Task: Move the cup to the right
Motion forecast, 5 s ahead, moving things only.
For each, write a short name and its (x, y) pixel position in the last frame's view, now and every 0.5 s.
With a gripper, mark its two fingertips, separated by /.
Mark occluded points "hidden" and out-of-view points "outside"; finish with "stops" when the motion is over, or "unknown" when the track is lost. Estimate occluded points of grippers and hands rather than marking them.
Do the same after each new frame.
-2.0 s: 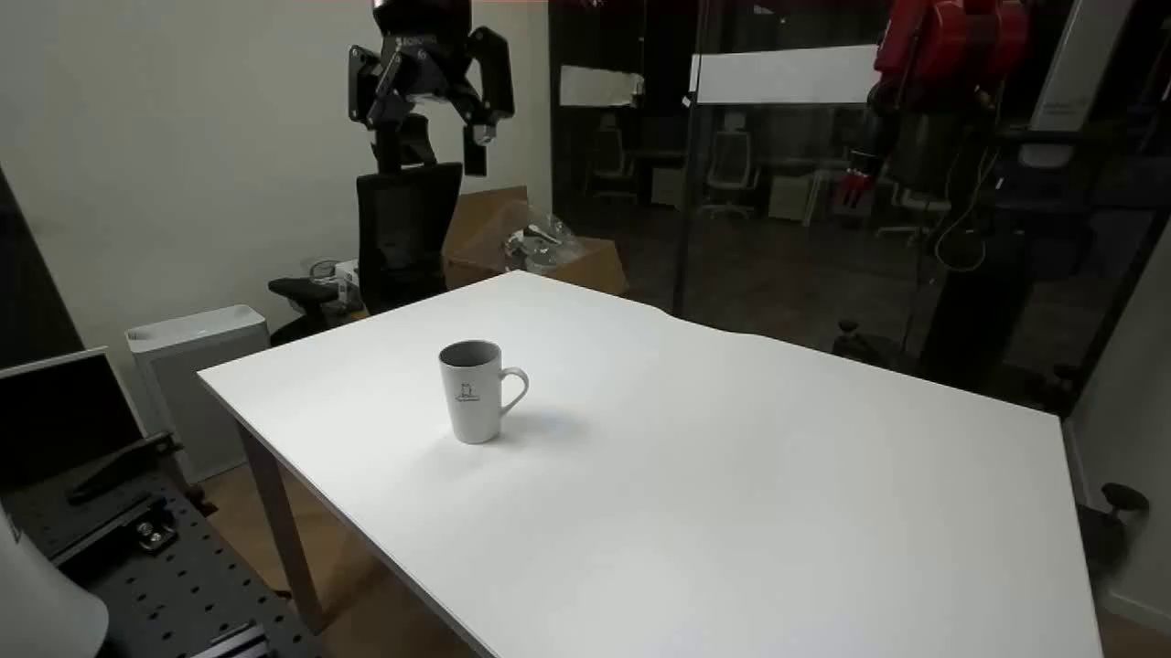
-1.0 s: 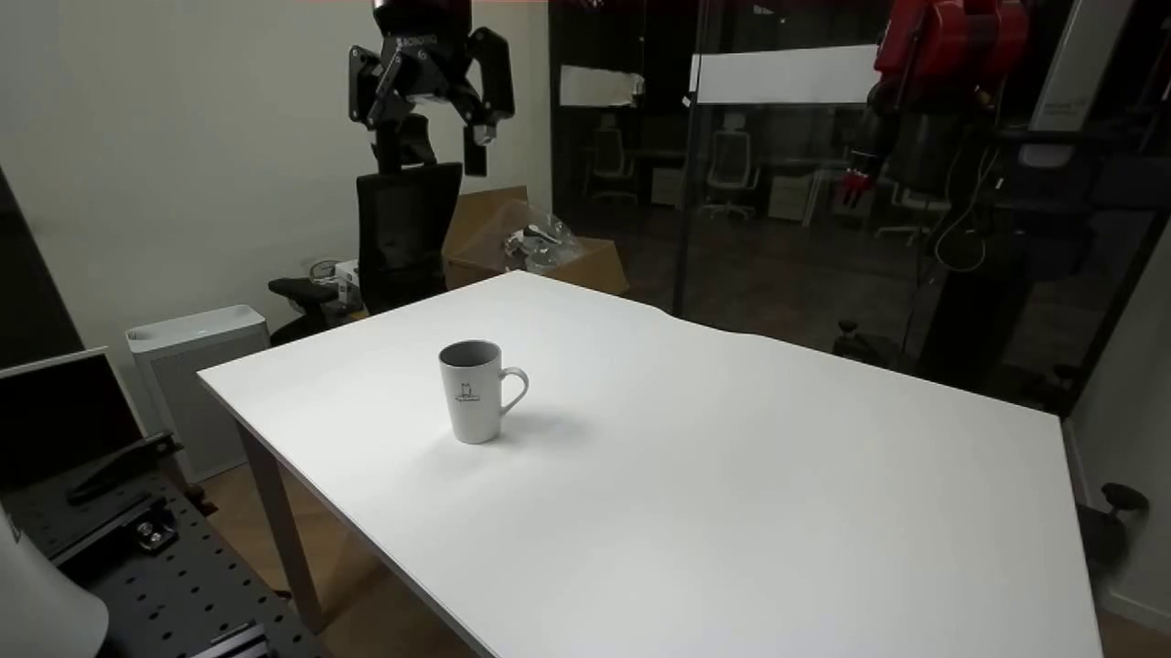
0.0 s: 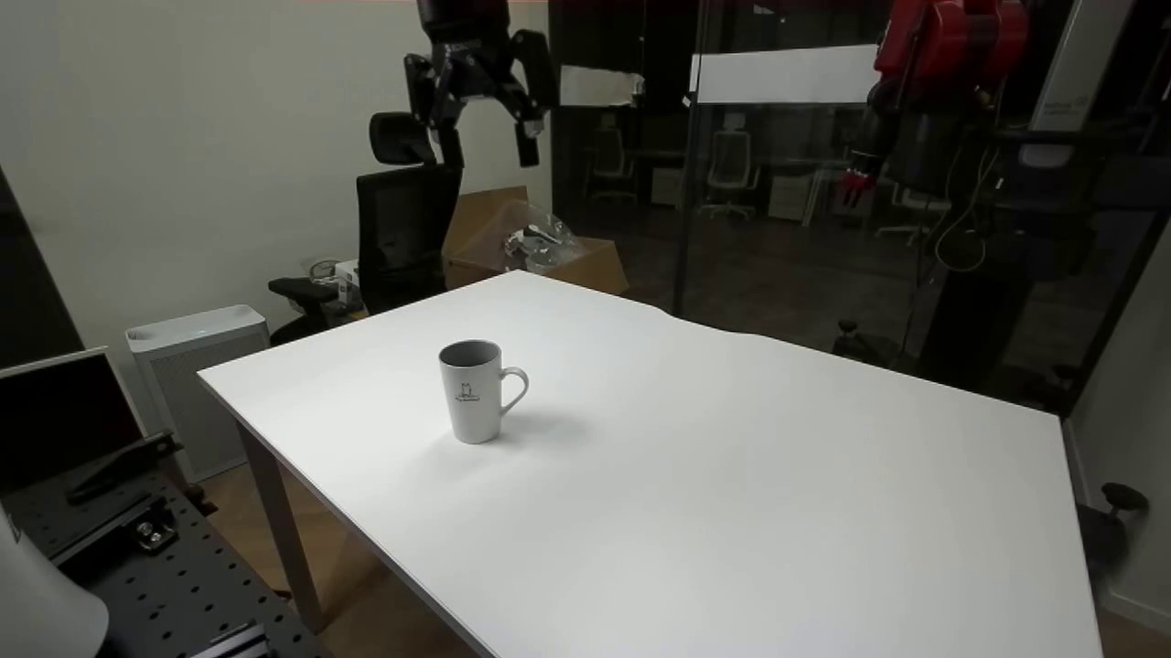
gripper: (529, 167)/(460, 170) (558, 235)/(508, 218) (561, 299)/(515, 287) (533, 318)/(486, 316) (505, 322)/(456, 319) (497, 325)/(447, 321) (498, 342)/(444, 343) (504, 344)/(448, 346) (523, 336)/(465, 340) (542, 349)/(480, 350) (557, 335)/(498, 337)

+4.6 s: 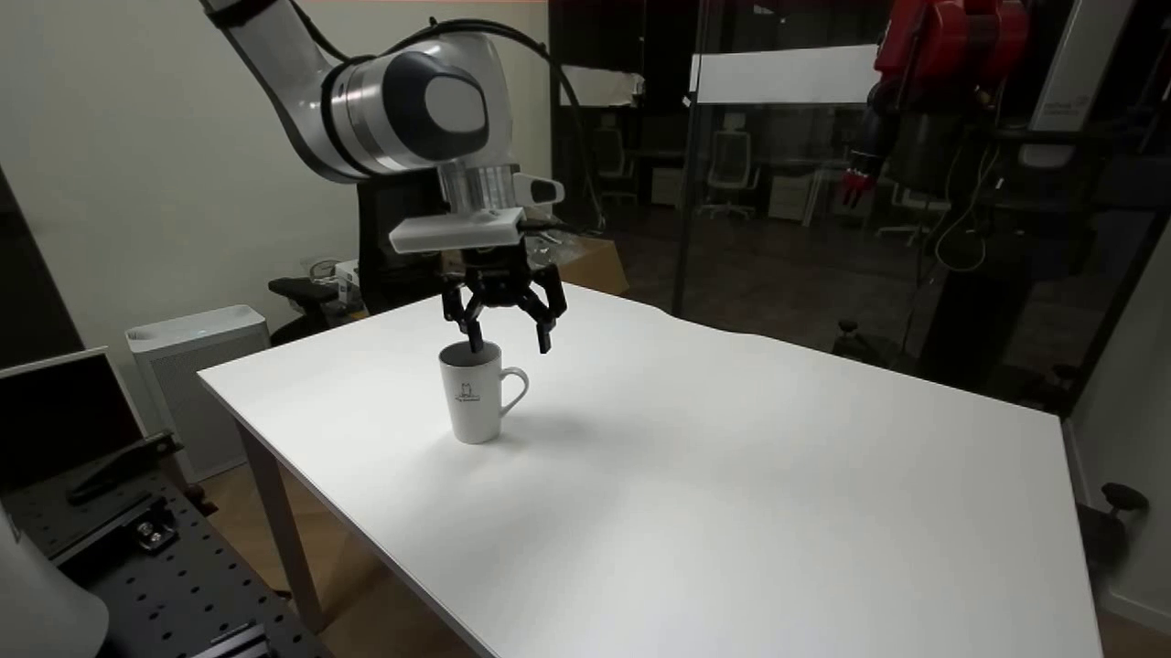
white mug: (476, 391) (476, 391) (476, 391) (476, 391) (479, 387) (486, 379) (483, 374) (483, 373) (484, 373) (492, 374) (529, 381)
gripper: (544, 349)/(482, 350) (558, 335)/(498, 338) (553, 341)/(493, 345) (539, 344)/(479, 351) (534, 353)/(499, 359) (516, 354)/(508, 356) (509, 347)/(502, 349) (510, 346)/(502, 348) (510, 346)/(502, 348) (515, 347)/(508, 349) (560, 352)/(552, 353)

